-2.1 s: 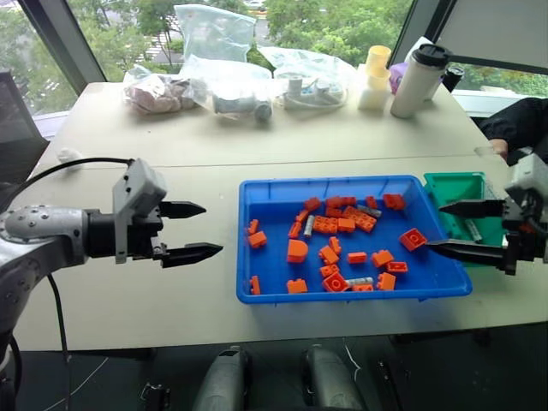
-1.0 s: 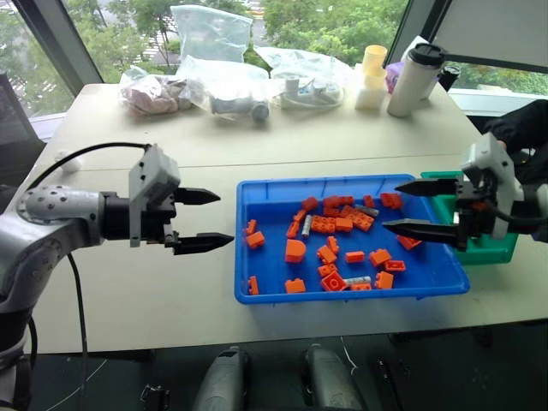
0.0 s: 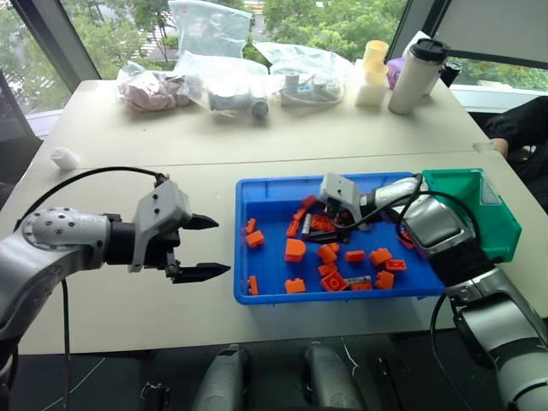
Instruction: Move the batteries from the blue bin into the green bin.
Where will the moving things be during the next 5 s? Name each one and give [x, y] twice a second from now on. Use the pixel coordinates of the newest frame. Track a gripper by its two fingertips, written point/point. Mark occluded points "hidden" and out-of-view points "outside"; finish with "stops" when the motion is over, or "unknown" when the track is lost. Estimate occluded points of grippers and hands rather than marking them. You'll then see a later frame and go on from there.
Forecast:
silver battery: [309, 225] [367, 200] [439, 168] [478, 180] [461, 209] hidden hidden hidden hidden hidden hidden
silver battery: [359, 282] [359, 282] [359, 282] [359, 282] [359, 282] [359, 282] [359, 282] [358, 280] [354, 271] [353, 264] [355, 263]
left gripper: [219, 225]/[231, 268] [238, 212]/[250, 254] [261, 196]/[273, 238] [283, 187]/[293, 229] [290, 187]/[299, 229] [279, 206]/[285, 252] [270, 211]/[277, 257] [270, 209]/[277, 254] stops
right gripper: [309, 208]/[304, 239] [360, 193]/[353, 212] [427, 169]/[418, 177] [474, 174]/[462, 180] [466, 185]/[451, 202] [401, 206]/[390, 245] [362, 242]/[368, 286] [347, 244]/[357, 287] [346, 234]/[351, 275] [346, 229]/[347, 268] [353, 234]/[355, 273]

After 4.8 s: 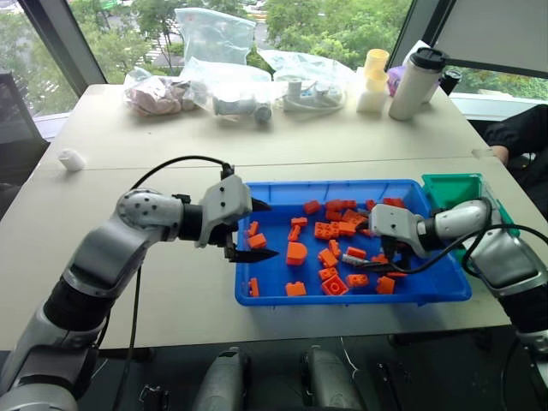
silver battery: [355, 261] [355, 266] [349, 267] [349, 268] [351, 259] [399, 231] [448, 203] [488, 203] hidden hidden hidden
small orange brick: [356, 253] [358, 252] [360, 259] [360, 259] hidden hidden hidden [366, 235] hidden hidden [363, 235]
left gripper: [272, 208]/[279, 253] [271, 207]/[280, 252] [271, 207]/[280, 252] [273, 208]/[281, 252] [272, 209]/[281, 253] [281, 195]/[291, 237] [289, 181]/[301, 222] [286, 176]/[298, 217] [275, 181]/[287, 222] [270, 183]/[282, 225] [270, 184]/[282, 225]
right gripper: [355, 229]/[355, 267] [351, 241]/[355, 283] [351, 248]/[353, 274] [339, 253]/[342, 277] [342, 255]/[342, 264] [396, 220]/[385, 232] [450, 185]/[429, 201] [459, 160]/[425, 182] [397, 196]/[373, 216] [370, 212]/[350, 233] [366, 215]/[347, 239]

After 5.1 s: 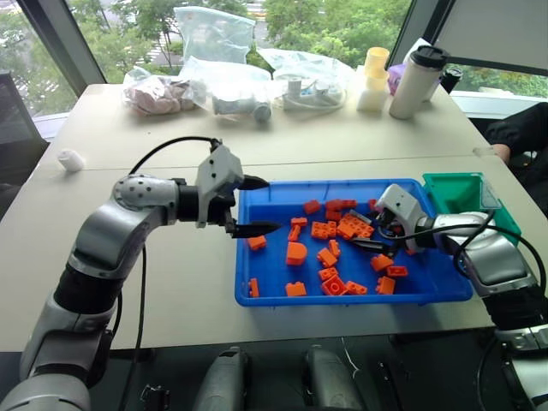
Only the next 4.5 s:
gray battery: [360, 217] [359, 217] [356, 217] [357, 216] [355, 221] [355, 221] [360, 212] [465, 178] [476, 205] [468, 224]
large orange brick: [356, 226] [353, 228] [349, 230] [337, 256] [340, 268] [340, 268] [340, 268] [343, 269] [339, 268] [337, 267]
small orange brick: [363, 235] [360, 237] [357, 239] [335, 266] [330, 277] [330, 277] [330, 277] [332, 278] [329, 277] [327, 277]
square orange brick: [345, 231] [341, 236] [337, 242] [330, 247] [332, 249] [332, 249] [332, 249] [335, 249] [331, 248] [330, 248]
left gripper: [270, 184]/[282, 225] [270, 186]/[282, 227] [271, 188]/[283, 229] [271, 188]/[283, 229] [271, 188]/[283, 229] [265, 194]/[272, 236] [270, 194]/[278, 236] [280, 188]/[289, 230] [274, 188]/[283, 229] [254, 188]/[265, 227]
right gripper: [365, 216]/[347, 240] [365, 223]/[349, 244] [361, 227]/[348, 245] [348, 251]/[339, 276] [363, 208]/[345, 235] [357, 211]/[341, 230] [360, 207]/[351, 216] [467, 177]/[457, 182] [480, 179]/[461, 191] [475, 161]/[441, 184]

